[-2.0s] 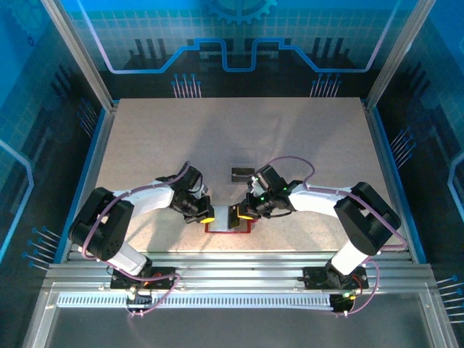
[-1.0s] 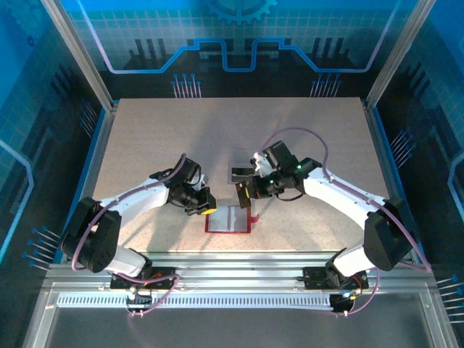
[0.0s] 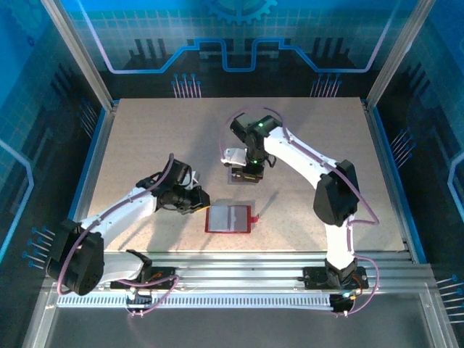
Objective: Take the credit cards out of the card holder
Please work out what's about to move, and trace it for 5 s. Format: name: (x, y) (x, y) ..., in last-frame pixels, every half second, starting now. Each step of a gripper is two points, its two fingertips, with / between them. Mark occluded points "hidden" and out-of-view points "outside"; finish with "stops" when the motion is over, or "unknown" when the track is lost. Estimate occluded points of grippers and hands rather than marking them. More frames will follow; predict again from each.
robot's left gripper: (207, 206)/(210, 205) (205, 205)/(208, 204) (204, 205)/(207, 204) (204, 206)/(207, 205) (203, 206)/(206, 205) (204, 205)/(207, 204) (205, 207)/(208, 206) (208, 204)/(210, 203) (207, 207)/(209, 206) (207, 215)/(208, 214) (207, 216)/(208, 216)
robot's right gripper: (250, 175)/(250, 175) (245, 164)/(245, 164) (245, 165)/(245, 165) (245, 170)/(245, 170) (245, 170)/(245, 167) (245, 167)/(246, 163) (238, 179)/(240, 177) (236, 196)/(239, 196) (228, 207)/(231, 207) (221, 213)/(224, 213) (219, 216)/(222, 216)

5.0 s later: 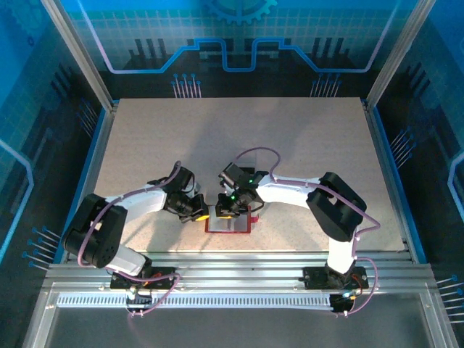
robot's right gripper: (219, 216)/(222, 216) (221, 220)/(223, 220) (221, 220)/(225, 220) (224, 220)/(228, 221) (224, 220)/(228, 221) (224, 220)/(228, 221) (225, 220)/(228, 220) (227, 222)/(230, 222) stops

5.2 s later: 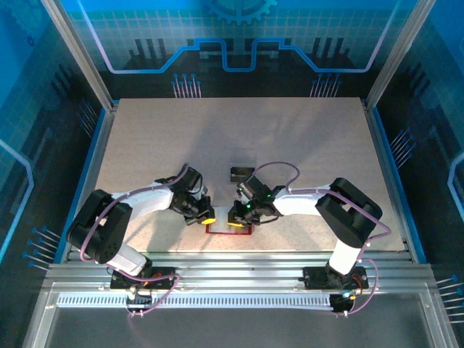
robot's left gripper: (214, 220)/(214, 220) (217, 219)/(217, 219) (219, 217)/(219, 217) (225, 214)/(225, 214) (240, 214)/(240, 214) (247, 220)/(247, 220) (246, 215)/(246, 215) (232, 206)/(232, 206) (220, 218)/(220, 218) (218, 222)/(218, 222) (217, 223)/(217, 223)
robot's right gripper: (230, 222)/(233, 223) (229, 222)/(232, 223) (232, 220)/(235, 221) (241, 209)/(244, 210) (257, 211)/(262, 213) (261, 220)/(266, 221) (262, 219)/(262, 220) (257, 213)/(259, 214) (253, 204)/(257, 205) (230, 213)/(234, 214) (223, 217)/(227, 219)

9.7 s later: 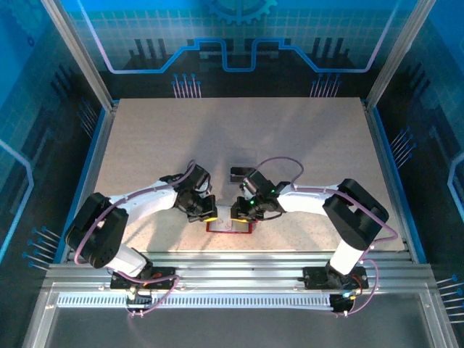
pale pink credit card: (224, 219) (224, 219) (224, 219) (224, 219) (224, 219) (224, 219) (225, 219) (229, 219) (236, 219) stops
robot's right gripper: (233, 217)/(237, 218) (232, 215)/(236, 216) (230, 214)/(234, 215) (230, 216)/(234, 217) (230, 216)/(233, 218) (229, 216)/(232, 217) (230, 217)/(232, 218) (236, 216)/(237, 217) (243, 217)/(244, 217) stops

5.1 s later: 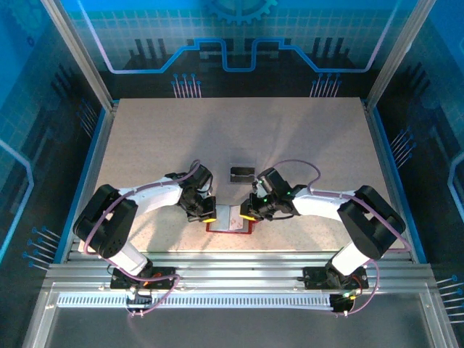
pale pink credit card: (236, 217) (236, 217) (236, 217) (236, 216) (238, 212) (240, 200) (243, 189) (243, 175) (241, 159) (244, 162) (243, 164)
robot's left gripper: (213, 220)/(213, 220) (213, 219)/(213, 219) (213, 219)/(213, 219) (212, 220)/(212, 220) (213, 214)/(214, 214) (209, 213)/(210, 212) (203, 212)/(204, 212) (199, 216)/(200, 215) stops
robot's right gripper: (241, 214)/(243, 215) (239, 216)/(242, 217) (240, 216)/(241, 217) (240, 216)/(240, 216) (242, 211)/(242, 211) (246, 203)/(246, 203) (251, 201)/(251, 201) (246, 173)/(246, 173) (242, 158)/(242, 158) (245, 161)/(245, 161) (243, 165)/(243, 164)

